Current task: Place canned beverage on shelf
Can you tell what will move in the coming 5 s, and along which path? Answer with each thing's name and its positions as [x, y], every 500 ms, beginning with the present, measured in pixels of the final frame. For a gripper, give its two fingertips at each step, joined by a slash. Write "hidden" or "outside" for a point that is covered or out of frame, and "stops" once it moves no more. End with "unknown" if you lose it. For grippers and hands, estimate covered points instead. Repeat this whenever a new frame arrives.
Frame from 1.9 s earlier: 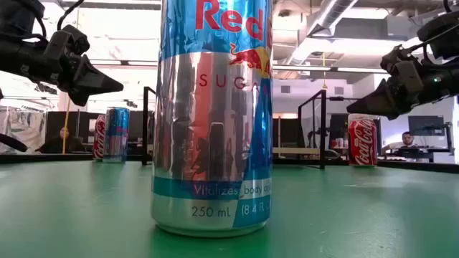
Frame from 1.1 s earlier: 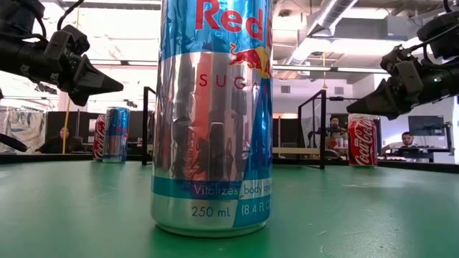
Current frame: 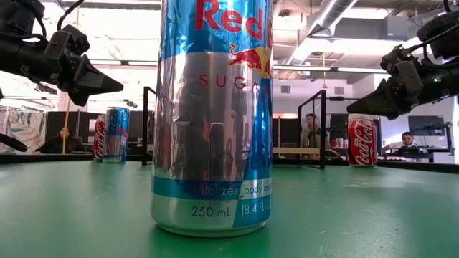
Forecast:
robot's left gripper: [123, 89]/[123, 89] [123, 88]/[123, 88] [127, 75]/[127, 75] [131, 36]/[131, 36] [156, 51]/[156, 51] [179, 58]/[179, 58] [189, 57]/[192, 54] [188, 62]/[191, 57] [188, 59]/[191, 56] [185, 61]/[189, 57] [181, 63]/[187, 59]
robot's right gripper: [348, 113]/[348, 114] [348, 113]/[348, 114] [346, 108]/[346, 109] [333, 44]/[333, 45] [342, 25]/[342, 26] outside outside outside outside outside/[422, 20] outside/[440, 49]

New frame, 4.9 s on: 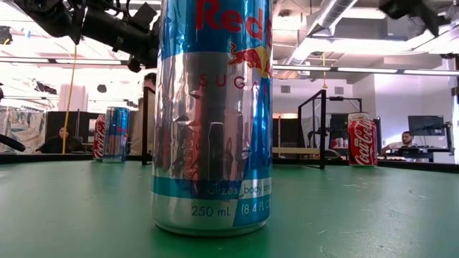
robot's right gripper: outside/[435, 43] outside outside outside outside outside outside outside outside outside outside

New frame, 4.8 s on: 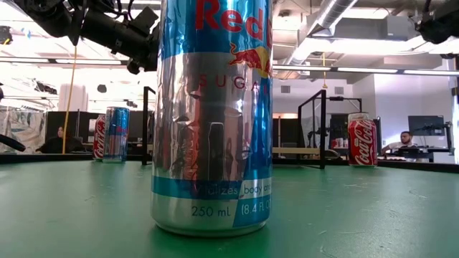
white Celsius can: hidden hidden [415, 87] [310, 81] [283, 105] [286, 116] stops
robot's right gripper: outside outside [404, 51]/[419, 63] [302, 56]/[306, 64] [283, 88]/[278, 89] [293, 96]/[287, 97] [294, 96]/[288, 97] [295, 95]/[288, 98] [296, 90]/[289, 93] [300, 56]/[296, 64] [290, 46]/[288, 55]

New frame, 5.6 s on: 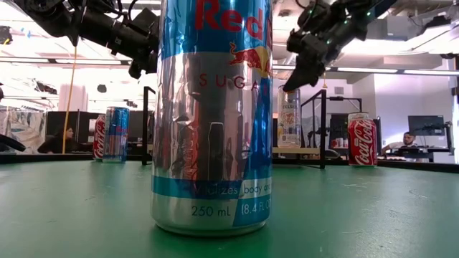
robot's right gripper: [284, 90]/[284, 91] [286, 96]/[286, 96] [289, 98]/[289, 98] [292, 96]/[292, 96] [297, 92]/[297, 92] [297, 96]/[297, 96] [293, 105]/[293, 105] [290, 103]/[290, 103] [290, 102]/[290, 102] [289, 105]/[289, 105] [287, 108]/[287, 108]

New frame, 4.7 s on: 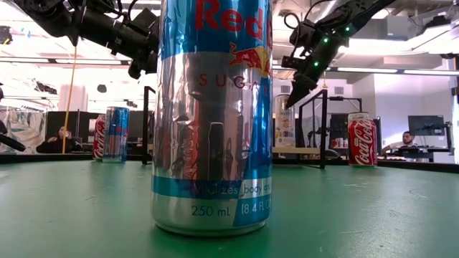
blue and silver Red Bull can: [115, 135] [115, 135] [115, 135] [115, 135] [115, 135] [115, 135] [115, 134] [114, 117] hidden hidden hidden
robot's left gripper: [181, 69]/[187, 65] [183, 69]/[188, 64] [169, 46]/[172, 38] [119, 78]/[125, 76] [114, 99]/[131, 96] [112, 113]/[133, 114] [110, 116]/[124, 117] [112, 110]/[122, 110] [126, 56]/[132, 51] [200, 46]/[204, 38] [207, 95]/[208, 92]
robot's right gripper: [287, 106]/[287, 106] [288, 98]/[288, 98] [281, 33]/[281, 33] [285, 18]/[285, 18] [308, 18]/[308, 19] [308, 22]/[308, 22] [302, 18]/[302, 18] [299, 15]/[298, 15] [298, 15]/[298, 15] [294, 10]/[294, 11] [296, 37]/[296, 38]

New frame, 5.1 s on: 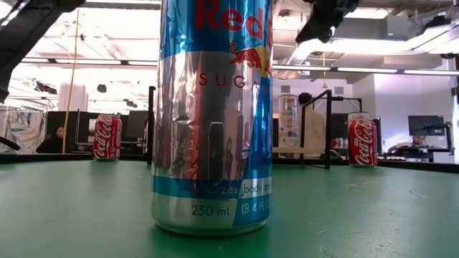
robot's left gripper: [203, 101]/[204, 98] [202, 103]/[203, 99] [205, 84]/[207, 77] [182, 43]/[184, 31] [159, 50]/[162, 41] [157, 52]/[157, 52] stops
robot's right gripper: [297, 41]/[297, 42] [293, 39]/[293, 39] [285, 36]/[285, 37] [225, 44]/[225, 45] [189, 73]/[190, 73] [195, 94]/[195, 94] [205, 100]/[205, 100] [193, 90]/[193, 90] [202, 94]/[203, 95] [214, 101]/[214, 101] [229, 102]/[229, 102]

